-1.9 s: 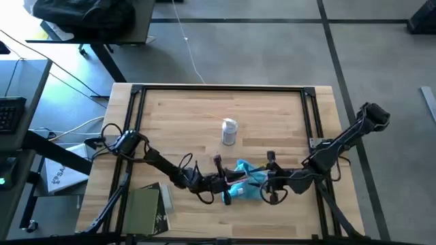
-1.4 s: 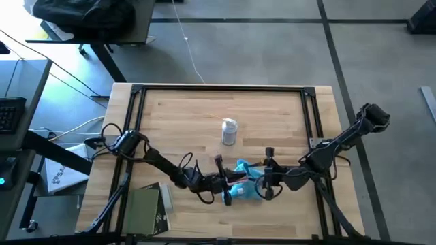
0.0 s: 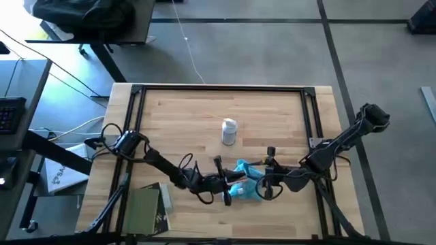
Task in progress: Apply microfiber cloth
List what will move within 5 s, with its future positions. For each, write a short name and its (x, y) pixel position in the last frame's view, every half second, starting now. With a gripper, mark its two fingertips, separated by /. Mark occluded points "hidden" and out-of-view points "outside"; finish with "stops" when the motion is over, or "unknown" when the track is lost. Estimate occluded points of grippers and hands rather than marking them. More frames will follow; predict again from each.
phone in pink case: (237, 178) (236, 174) (236, 173) (235, 171) (234, 169) (231, 168) (225, 170) (221, 173) (233, 172) (240, 177) (247, 183)
blue microfiber cloth: (246, 182) (246, 183) (246, 183) (246, 183) (245, 183) (245, 183) (245, 181) (249, 180) (254, 179) (258, 184) (263, 189)
left gripper: (245, 174)/(245, 179) (244, 169)/(244, 174) (244, 168)/(244, 173) (243, 166)/(244, 171) (242, 163)/(243, 169) (236, 163)/(238, 169) (227, 167)/(229, 172) (222, 170)/(224, 174) (234, 169)/(235, 174) (242, 174)/(242, 179) (250, 180)/(249, 184)
right gripper: (247, 164)/(246, 177) (249, 171)/(247, 183) (247, 170)/(245, 182) (247, 170)/(245, 183) (247, 172)/(246, 184) (246, 173)/(245, 184) (244, 176)/(243, 182) (249, 176)/(248, 179) (248, 174)/(248, 177) (251, 179)/(252, 182) (255, 183)/(255, 186)

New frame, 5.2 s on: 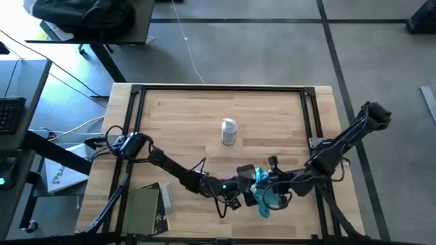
phone in pink case: (249, 185) (250, 182) (251, 179) (250, 179) (249, 182) (247, 185) (248, 179) (253, 176) stops
blue microfiber cloth: (264, 191) (266, 189) (268, 187) (270, 185) (272, 185) (275, 184) (268, 191) (265, 190) (264, 191) (269, 182) (274, 179)
left gripper: (253, 182)/(252, 186) (254, 179)/(253, 184) (254, 176)/(254, 181) (254, 177)/(253, 181) (252, 180)/(251, 184) (250, 182)/(250, 187) (251, 177)/(251, 182) (255, 174)/(255, 179) (256, 175)/(255, 180) (257, 172)/(257, 178) (257, 171)/(257, 176)
right gripper: (256, 185)/(257, 188) (258, 182)/(258, 185) (259, 179)/(260, 182) (261, 178)/(261, 181) (263, 178)/(263, 181) (265, 178)/(265, 180) (255, 181)/(255, 184) (253, 181)/(253, 184) (253, 180)/(253, 183) (263, 175)/(262, 178) (271, 175)/(270, 177)

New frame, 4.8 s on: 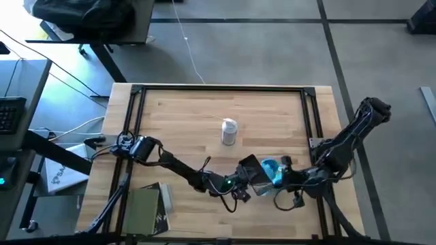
phone in pink case: (256, 175) (255, 174) (256, 179) (256, 178) (256, 177) (255, 185) (256, 190) (256, 192) (255, 196) (255, 199) (248, 198)
blue microfiber cloth: (272, 177) (277, 183) (269, 188) (269, 188) (270, 188) (272, 182) (269, 176) (264, 176) (260, 179) (268, 180) (275, 176)
left gripper: (258, 171)/(258, 176) (257, 171)/(257, 176) (258, 175)/(258, 180) (258, 174)/(258, 179) (258, 173)/(258, 178) (258, 182)/(257, 187) (258, 188)/(257, 193) (259, 191)/(258, 196) (259, 196)/(258, 200) (259, 198)/(258, 202) (252, 196)/(250, 200)
right gripper: (268, 172)/(268, 175) (274, 178)/(275, 181) (260, 183)/(261, 186) (261, 183)/(261, 185) (263, 182)/(262, 185) (268, 173)/(268, 176) (264, 174)/(264, 176) (254, 179)/(255, 181) (247, 180)/(248, 183) (259, 175)/(259, 177) (270, 167)/(270, 169)

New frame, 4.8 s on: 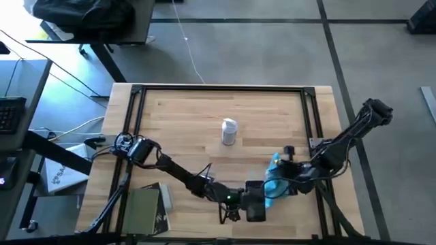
phone in pink case: (255, 201) (237, 194) (219, 187) (197, 176) (166, 154) (154, 145) (154, 148) (160, 146) stops
blue microfiber cloth: (274, 180) (276, 169) (279, 157) (281, 148) stops
left gripper: (260, 199)/(258, 203) (240, 192)/(238, 196) (221, 186)/(218, 190) (198, 175)/(195, 179) (166, 153)/(163, 157) (153, 144)/(152, 148) (152, 140)/(156, 147) (156, 132)/(163, 141) (160, 129)/(168, 137) (164, 128)/(167, 133) (168, 127)/(167, 129)
right gripper: (269, 170)/(269, 173) (271, 161)/(271, 164) (272, 152)/(273, 155) (274, 146)/(275, 148) (274, 148)/(275, 151) (275, 144)/(274, 153) (275, 138)/(272, 151) (276, 131)/(272, 143) (287, 127)/(285, 139) (282, 127)/(281, 134) (280, 127)/(280, 129)

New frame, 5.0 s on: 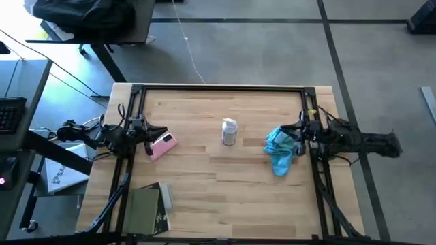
left gripper: (168, 127)/(167, 129) (168, 129)/(168, 131) (170, 130)/(169, 132) (169, 128)/(169, 130) (170, 130)/(169, 133) (171, 130)/(171, 135) (172, 130)/(172, 137) (172, 133)/(172, 137) stops
right gripper: (280, 127)/(280, 129) (278, 135)/(278, 137) (275, 140)/(275, 142) stops

